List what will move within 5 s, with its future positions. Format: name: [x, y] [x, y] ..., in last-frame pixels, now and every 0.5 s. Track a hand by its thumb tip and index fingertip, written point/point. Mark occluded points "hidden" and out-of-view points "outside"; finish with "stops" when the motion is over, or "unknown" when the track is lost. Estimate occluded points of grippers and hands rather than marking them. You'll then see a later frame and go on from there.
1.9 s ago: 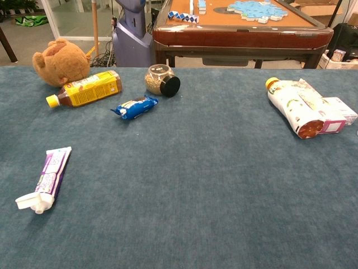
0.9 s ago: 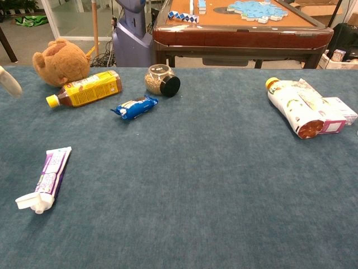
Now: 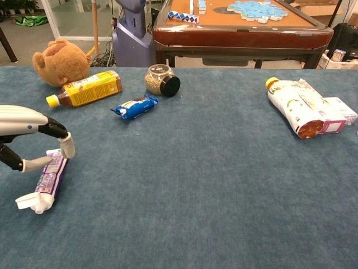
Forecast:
purple and white toothpaste tube: [50, 179] [44, 181] [17, 182] [17, 182] [18, 181] [22, 177] [22, 175] [25, 172] [31, 168] stops
left robot hand: [52, 159]/[70, 157] [47, 171]/[64, 170] [9, 165]/[23, 167] [1, 160]/[26, 139] [8, 184]/[50, 135] [21, 182]/[55, 137] [14, 181]/[45, 146] [8, 178]/[39, 148] [15, 172]/[44, 142] [10, 178]/[30, 158] [14, 176]/[31, 159]

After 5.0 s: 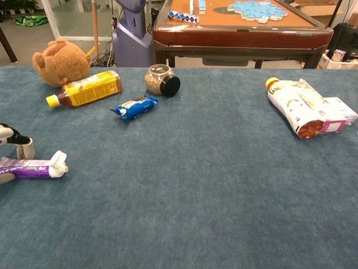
purple and white toothpaste tube: [32, 168] [35, 166] [45, 150] [70, 125] [106, 122] [120, 107] [124, 100] [125, 100] [117, 100] [113, 99] [112, 94]
left robot hand: [15, 176]/[31, 159] [20, 174]/[31, 160] [31, 159]/[40, 145] [58, 135]/[66, 118] [91, 132]/[99, 114] [106, 118]/[112, 100] [110, 112]/[115, 93] [110, 111]/[116, 92] [104, 109]/[109, 91] [100, 105]/[105, 89] [98, 98]/[102, 84]
right robot hand: outside outside outside outside [303, 47]/[283, 0] [222, 57]/[194, 7] [184, 76]/[156, 31] [174, 88]/[149, 47] [180, 97]/[157, 58] [181, 103]/[161, 66] [182, 106]/[163, 69]

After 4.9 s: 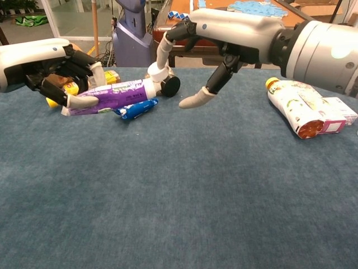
purple and white toothpaste tube: [112, 96] [110, 89] [108, 78] [110, 64] [117, 56] [120, 50] [119, 46] [115, 42] [106, 52] [101, 99] [104, 139]
left robot hand: [98, 100]/[103, 86] [96, 92]/[100, 78] [91, 84]/[95, 69] [89, 74]/[93, 58] [96, 67]/[99, 50] [99, 62]/[103, 45] [99, 57]/[103, 40] [97, 52]/[99, 36] [90, 58]/[91, 44] [91, 100]/[93, 88] [96, 139]/[99, 129]
right robot hand: [180, 105]/[161, 68] [188, 109]/[169, 73] [183, 91]/[164, 53] [159, 34]/[142, 10] [116, 13]/[110, 0] [106, 5]/[105, 0] [103, 0]/[103, 0] outside outside outside [265, 20]/[243, 0]

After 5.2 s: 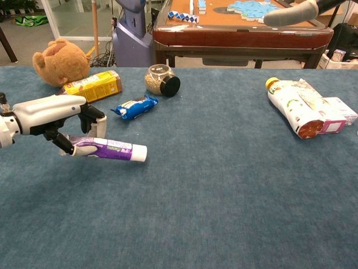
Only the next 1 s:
purple and white toothpaste tube: [105, 149] [104, 156] [104, 158]
left robot hand: [97, 149]/[101, 138] [53, 121]/[72, 99] outside
right robot hand: [265, 20]/[243, 0] [313, 51]/[306, 0] outside

